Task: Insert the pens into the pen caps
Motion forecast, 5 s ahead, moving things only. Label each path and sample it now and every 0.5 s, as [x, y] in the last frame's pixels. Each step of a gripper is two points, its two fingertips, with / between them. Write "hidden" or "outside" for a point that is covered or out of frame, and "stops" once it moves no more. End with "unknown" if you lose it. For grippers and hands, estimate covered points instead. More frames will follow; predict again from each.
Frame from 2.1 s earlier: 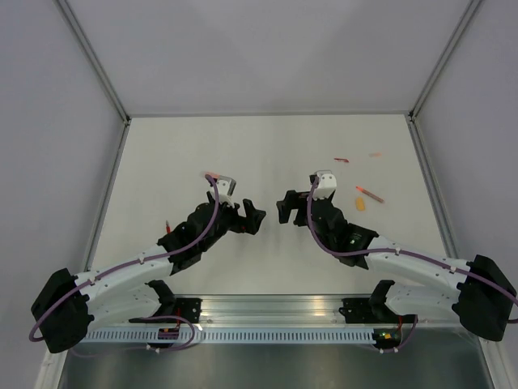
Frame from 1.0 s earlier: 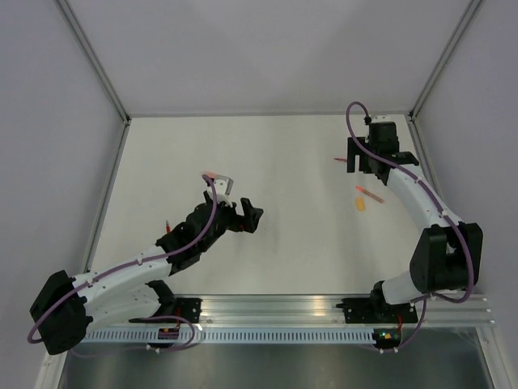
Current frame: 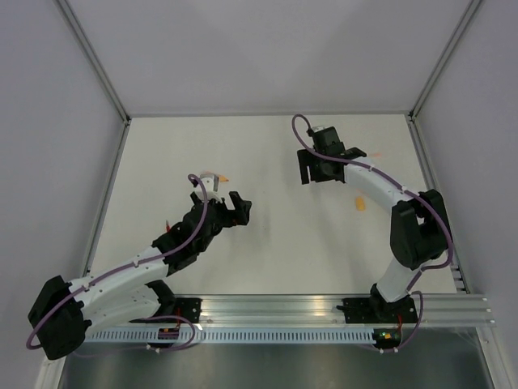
slim orange highlighter pen: hidden [370, 194] [370, 194] [370, 193] [370, 190] [370, 171] [369, 152] [351, 150] [298, 178] [291, 188] [270, 211]
robot's left gripper: [225, 201]/[249, 202] [222, 201]/[246, 200] [226, 202]/[250, 202] [230, 205]/[253, 206] [229, 205]/[253, 206] [229, 204]/[253, 206] [230, 204]/[253, 205] [242, 202]/[263, 209] [256, 207]/[269, 221] [266, 216]/[273, 231] [269, 221]/[274, 232]
robot's right gripper: [305, 179]/[326, 176] [349, 173]/[368, 168] [376, 188]/[390, 184] [374, 194]/[384, 189] [373, 196]/[381, 193] [378, 193]/[379, 193] [380, 182]/[381, 182] [335, 142]/[336, 142] [288, 188]/[288, 187] [288, 196]/[288, 196] [268, 220]/[269, 220]

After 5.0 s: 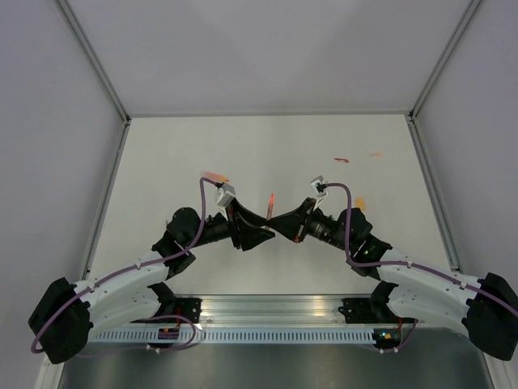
slim orange highlighter pen: [270, 211] [266, 210] [267, 212] [268, 213] [266, 216] [263, 218] [254, 210] [243, 202] [238, 204] stops
robot's left gripper: [270, 221]/[275, 233] [271, 225]/[273, 230] [272, 226]/[272, 226] [273, 230]/[274, 231] [271, 226]/[274, 234] [272, 230]/[272, 230] [263, 216]/[263, 216] [252, 206]/[252, 206] [249, 210]/[250, 210] stops
robot's right gripper: [268, 221]/[268, 220] [264, 219]/[264, 218] [262, 217]/[264, 215] [262, 205]/[262, 205] [258, 209]/[258, 209] [248, 215]/[257, 205] [290, 192]/[311, 192] [357, 130]/[384, 129] [375, 130]/[396, 122] [369, 154]/[381, 141] [373, 158]/[381, 146]

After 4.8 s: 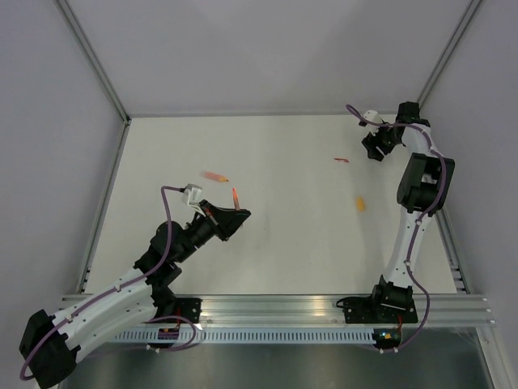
slim orange highlighter pen: [237, 204] [237, 205] [237, 205] [236, 204] [239, 205] [248, 210] [255, 215] stops
robot's left gripper: [249, 210]/[249, 210] [249, 210]/[249, 210] [249, 211]/[249, 211] [247, 210]/[247, 210] [247, 211]/[248, 211] [260, 217]/[260, 217] [267, 226]/[267, 226] stops
robot's right gripper: [370, 157]/[379, 145] [373, 159]/[380, 148] [374, 158]/[377, 152] [375, 156]/[375, 156] [367, 161]/[368, 161] [315, 111]/[315, 110] [261, 175]/[261, 174] [258, 188]/[258, 187] [258, 191]/[258, 190] [254, 192]/[254, 192] [253, 194]/[253, 193]

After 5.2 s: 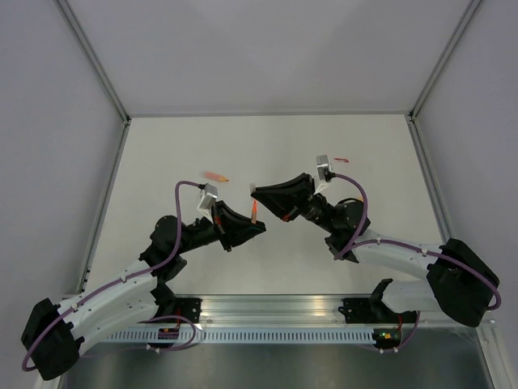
translucent pink pen cap: [253, 190] [255, 188] [253, 192] [253, 202] [252, 206] [252, 208] [251, 204] [251, 202] [248, 199] hidden hidden
robot's right gripper: [252, 192]/[253, 191] [255, 189]/[255, 189] [253, 194]/[253, 194] [252, 204]/[252, 204] [250, 209]/[250, 208] [252, 213]/[252, 213] [252, 228]/[252, 228] [257, 233]/[260, 223] [256, 211]/[269, 194] [241, 198]/[253, 184] [245, 203]/[245, 203]

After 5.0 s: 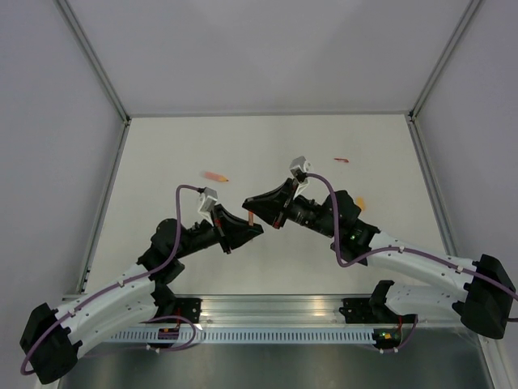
slim orange highlighter pen: [251, 220] [259, 218] [265, 216] [266, 216] [259, 200] [249, 176] [256, 196] [258, 213] [260, 211] [258, 213] [249, 215]
translucent pink pen cap: hidden hidden [267, 199] [268, 200] [259, 183] [244, 157] [255, 179] [257, 202] hidden [257, 201] [248, 203]
robot's left gripper: [262, 226]/[262, 227] [270, 226]/[270, 226] [274, 223]/[274, 223] [275, 223]/[275, 223] [271, 218]/[271, 218] [261, 180]/[262, 180] [266, 204]/[267, 204] [263, 226]/[263, 226] [262, 221]/[264, 220] [254, 222]/[260, 221] [242, 190]/[256, 187]
robot's right gripper: [244, 203]/[245, 202] [255, 202]/[255, 202] [261, 199]/[261, 199] [263, 200]/[263, 200] [262, 210]/[262, 210] [258, 232]/[258, 232] [284, 217]/[295, 211] [302, 209]/[316, 207] [305, 210]/[319, 207] [305, 211]/[319, 208] [294, 218]/[311, 212]

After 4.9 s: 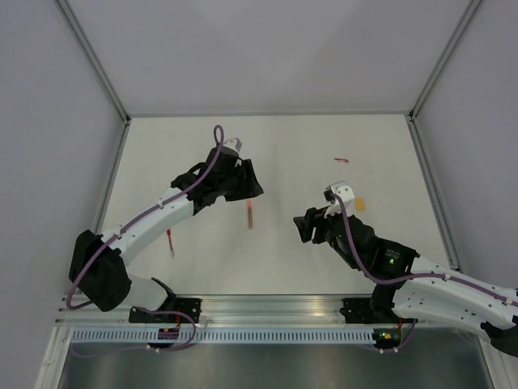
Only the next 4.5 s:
thin red pen: [170, 239] [170, 239] [170, 239] [170, 239] [174, 237] [184, 237] stops
robot's left gripper: [247, 194]/[261, 191] [198, 204]/[211, 197] [170, 218]/[183, 209] [162, 233]/[175, 227] [170, 233]/[177, 229] [188, 222]/[194, 220] [194, 215]/[204, 214] [181, 219]/[191, 223] [187, 229]/[194, 232] [190, 233]/[193, 234]

